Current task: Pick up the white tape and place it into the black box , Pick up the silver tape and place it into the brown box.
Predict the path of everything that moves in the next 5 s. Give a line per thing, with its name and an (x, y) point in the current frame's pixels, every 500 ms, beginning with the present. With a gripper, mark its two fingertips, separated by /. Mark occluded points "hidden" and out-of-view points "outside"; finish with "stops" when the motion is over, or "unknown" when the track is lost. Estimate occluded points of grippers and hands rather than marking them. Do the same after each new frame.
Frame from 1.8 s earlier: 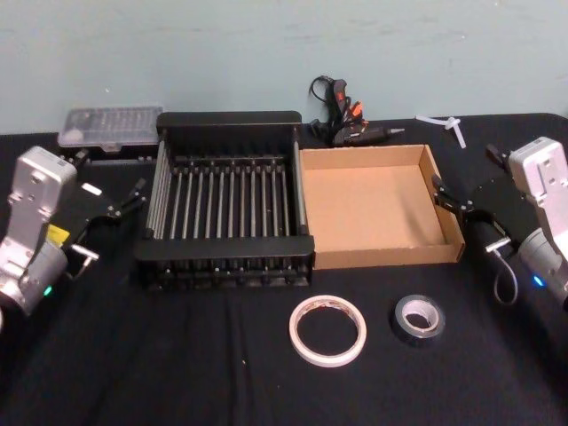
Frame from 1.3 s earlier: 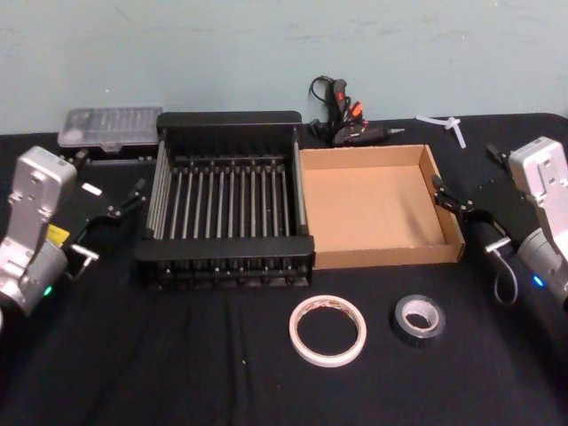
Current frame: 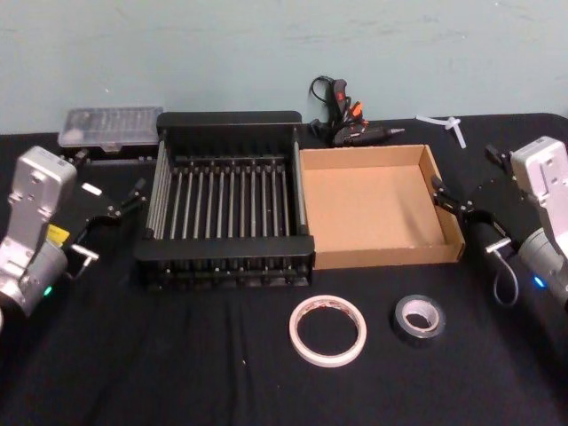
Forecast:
silver tape roll: (419, 320) (419, 320) (419, 320) (419, 320) (419, 320) (419, 320) (419, 320) (420, 320) (423, 318) (426, 315) (426, 300)
robot's right gripper: (436, 171)/(486, 146) (430, 191)/(480, 166) (420, 223)/(470, 198) (422, 265)/(470, 241) (421, 292)/(469, 269) (419, 303)/(466, 279) (416, 304)/(462, 281) (415, 304)/(461, 281) (421, 300)/(454, 284) (434, 295)/(445, 290) (435, 294)/(443, 290)

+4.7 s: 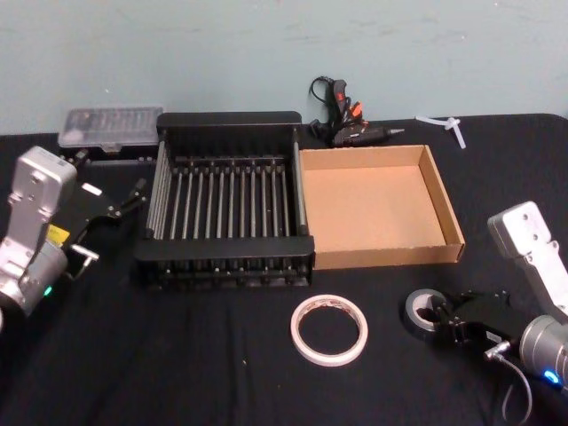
silver tape roll: (427, 314) (426, 290) (425, 265) (422, 212) (415, 172) (404, 164) (400, 174) (396, 185) (394, 191) stops
robot's right gripper: (436, 295)/(444, 291) (434, 289)/(442, 285) (434, 244)/(442, 239) (436, 188)/(445, 184) (427, 144)/(436, 139) (409, 142)/(418, 137) (399, 160)/(407, 155) (399, 163)/(407, 158) (388, 167)/(415, 151) (379, 172)/(425, 145) (380, 172)/(425, 145)

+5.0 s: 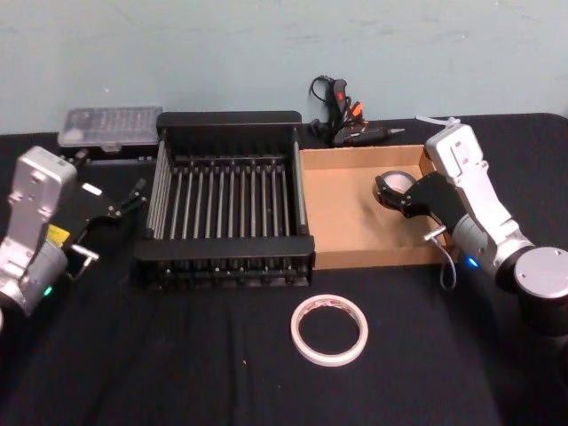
robot's right gripper: (380, 172)/(425, 145) (382, 173)/(429, 145) (370, 191)/(417, 162) (349, 237)/(393, 207) (345, 295)/(388, 264) (339, 316)/(381, 282) (334, 328)/(375, 295) (329, 324)/(370, 291) (321, 326)/(362, 292) (320, 330)/(361, 297) (319, 331)/(360, 298)

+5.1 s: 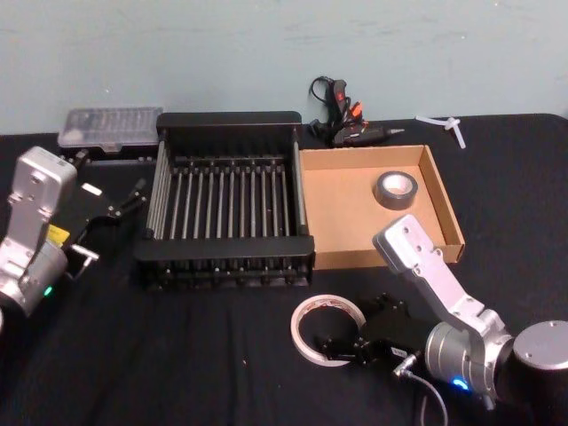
white tape roll: (329, 330) (329, 330) (329, 330) (329, 330) (330, 330) (331, 328) (328, 330) (325, 332) (323, 326) (317, 316) (312, 307)
robot's right gripper: (319, 330)/(360, 298) (324, 314)/(365, 281) (321, 314)/(362, 282) (321, 317)/(361, 284) (321, 318)/(361, 285) (327, 312)/(354, 290) (337, 306)/(348, 296) (341, 303)/(345, 299) (338, 294)/(343, 290) (331, 286)/(335, 281) (326, 274)/(330, 270)

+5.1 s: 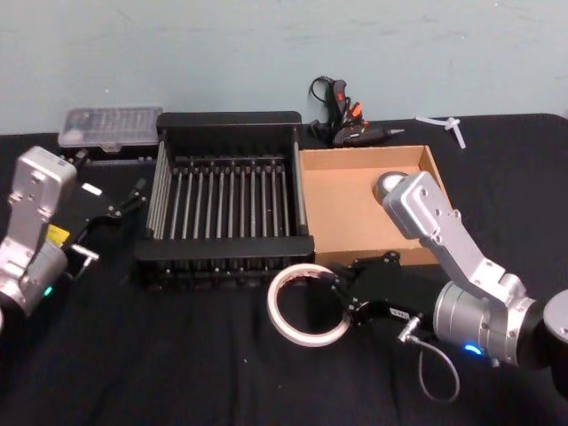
white tape roll: (311, 305) (307, 249) (290, 196) (265, 172) (252, 176) (250, 185) (258, 195) (262, 202) stops
robot's right gripper: (324, 270)/(328, 265) (323, 214)/(328, 209) (306, 160)/(311, 155) (280, 138)/(285, 134) (265, 144)/(270, 140) (262, 151)/(267, 147) (257, 154)/(270, 141) (247, 163)/(279, 132) (245, 164)/(284, 127) (282, 144)/(325, 109) (367, 140)/(418, 111)

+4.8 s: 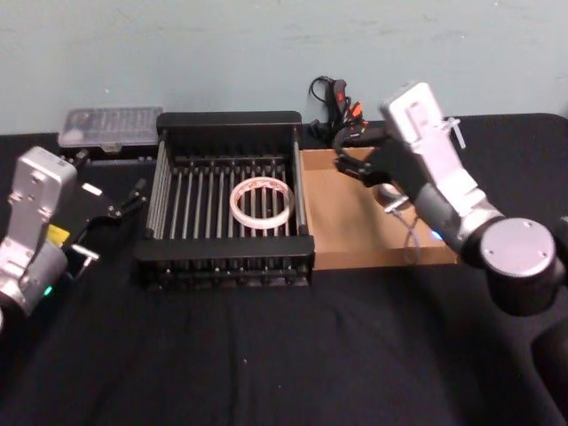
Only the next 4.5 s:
robot's right gripper: (339, 138)/(388, 106) (393, 152)/(446, 124) (403, 174)/(455, 148) stops

